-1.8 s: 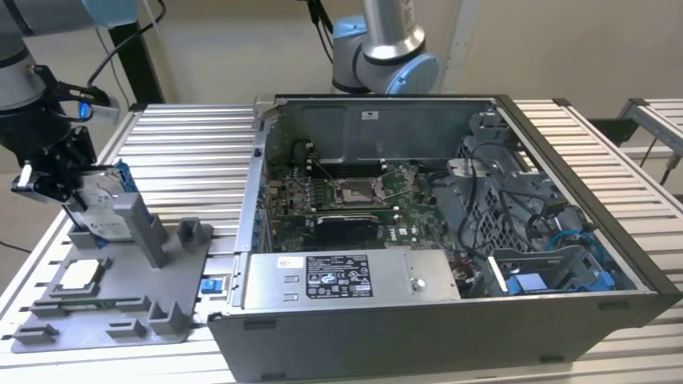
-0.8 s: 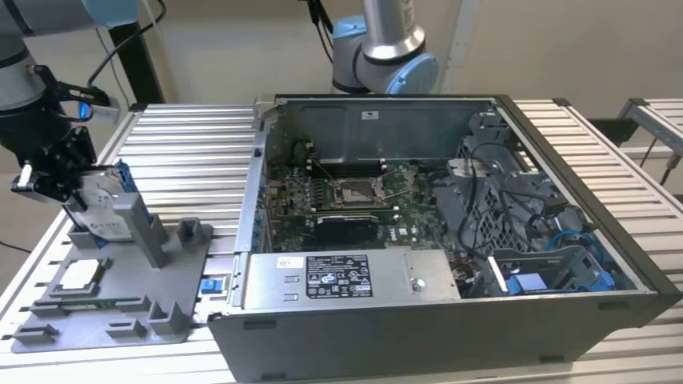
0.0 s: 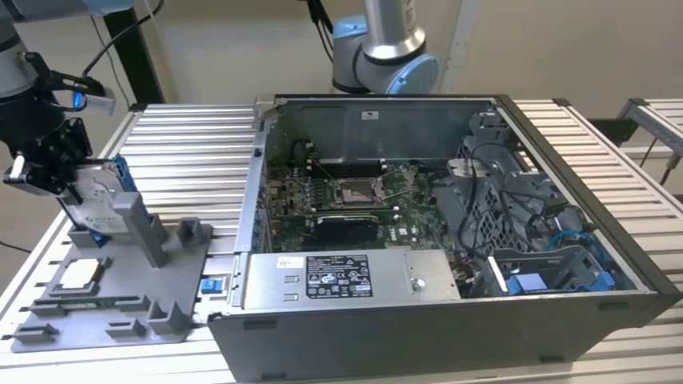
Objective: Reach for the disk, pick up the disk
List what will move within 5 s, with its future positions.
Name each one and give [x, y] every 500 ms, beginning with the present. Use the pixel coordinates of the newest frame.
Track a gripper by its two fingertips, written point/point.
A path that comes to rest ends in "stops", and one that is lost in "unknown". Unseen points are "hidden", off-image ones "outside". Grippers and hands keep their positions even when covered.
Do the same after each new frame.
hard disk in blue caddy: [101, 199] [99, 196] [97, 193] [95, 191] [93, 188] [91, 186] [89, 182] [86, 178] [84, 175] [82, 172] [79, 168]
gripper: [82, 202]/[82, 202] [78, 196]/[78, 196] [76, 193]/[76, 193] [75, 191]/[75, 191] [73, 188]/[73, 188] [71, 185]/[71, 185] [69, 183]/[69, 183] [67, 179]/[67, 179] [64, 176]/[64, 176] [62, 172]/[62, 172] [60, 169]/[60, 169]

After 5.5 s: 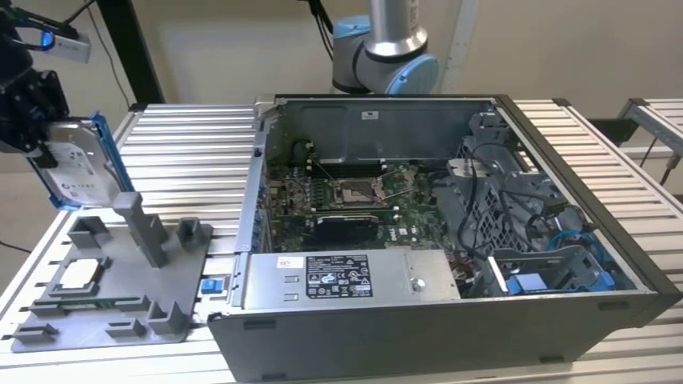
hard disk in blue caddy: [77, 163] [74, 158] [72, 154] [69, 150] [67, 146] [64, 141] [62, 136] [64, 133] [65, 129] [61, 123] [57, 116]
gripper: [57, 165]/[57, 165] [54, 161]/[54, 161] [51, 156]/[51, 156] [48, 151]/[48, 151] [44, 146]/[44, 146] [40, 141]/[40, 141] [36, 136]/[36, 136] [34, 132]/[34, 132] [39, 131]/[39, 131] [37, 125]/[37, 125] [32, 118]/[32, 118]

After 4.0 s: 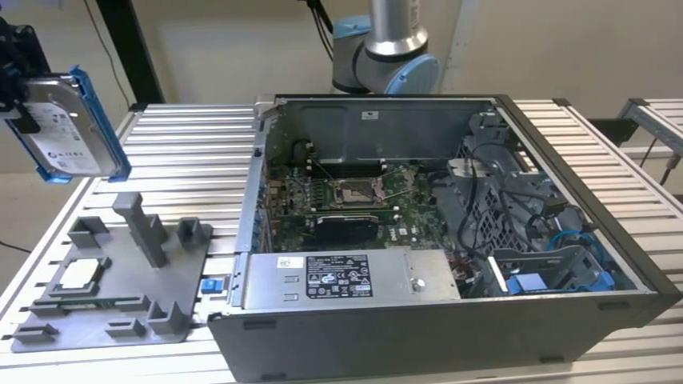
hard disk in blue caddy: [65, 129] [61, 123] [57, 116] [53, 110] [49, 103] [46, 94] [42, 86] [38, 77] [35, 70] stops
gripper: [39, 131]/[39, 131] [37, 125]/[37, 125] [32, 118]/[32, 118] [27, 111]/[27, 111] [22, 104]/[22, 104] [17, 96]/[17, 96] [12, 88]/[12, 88] [5, 79]/[5, 79] [2, 73]/[2, 73] stops

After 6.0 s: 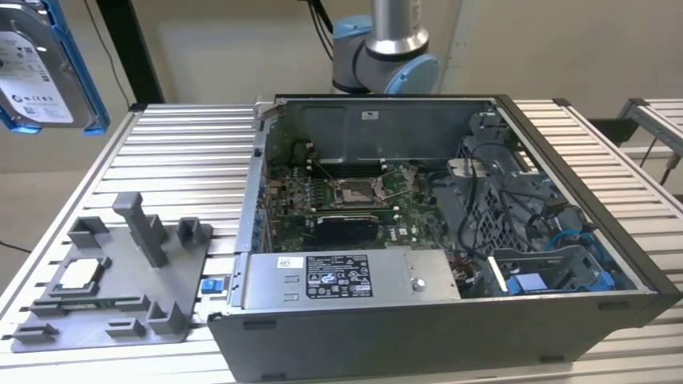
hard disk in blue caddy: [36, 66] [42, 66] [49, 66] [55, 66] [61, 66] [71, 65] [80, 65] [88, 65] [97, 65] [106, 65] [114, 65]
gripper: [2, 67]/[2, 67] [8, 67]/[8, 67] [15, 67]/[15, 67] [23, 67]/[23, 67] [31, 67]/[31, 67] [39, 67]/[39, 67] [49, 66]/[49, 66] [58, 66]/[58, 66] [67, 66]/[67, 66] [77, 66]/[77, 66] [86, 66]/[86, 66]

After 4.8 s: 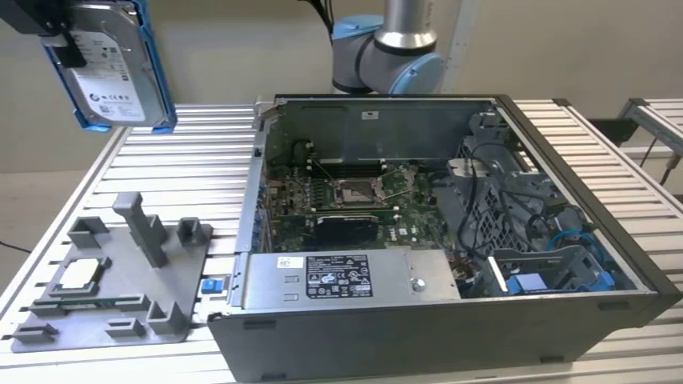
hard disk in blue caddy: [111, 65] [120, 65] [128, 65] [135, 65] [143, 65] [150, 65] [160, 65] [170, 65] [179, 65] [191, 65] [200, 65]
gripper: [82, 66]/[82, 66] [91, 66]/[91, 66] [100, 65]/[100, 65] [109, 65]/[109, 65] [117, 65]/[117, 65] [126, 65]/[126, 65] [135, 65]/[135, 65] [146, 65]/[146, 65] [157, 64]/[157, 64] [168, 64]/[168, 64] [179, 64]/[179, 64]

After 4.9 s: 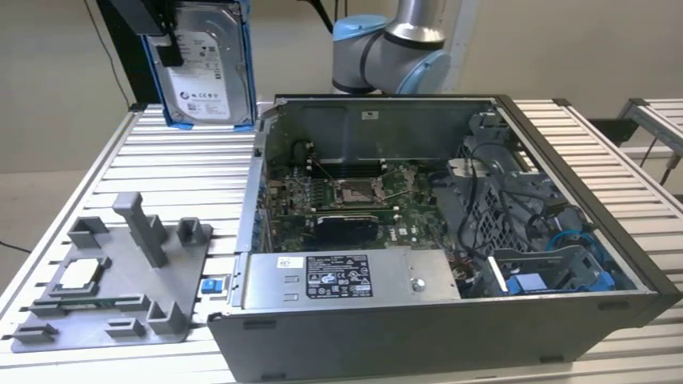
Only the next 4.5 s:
hard disk in blue caddy: [198, 65] [209, 65] [219, 65] [229, 65] [241, 65] [254, 65] [268, 65] [282, 65] [296, 64] [309, 64]
gripper: [177, 64]/[177, 64] [187, 64]/[187, 64] [197, 64]/[197, 64] [207, 63]/[207, 63] [218, 63]/[218, 63] [231, 63]/[231, 63] [244, 63]/[244, 63] [258, 62]/[258, 62] [272, 62]/[272, 62] [285, 62]/[285, 62]

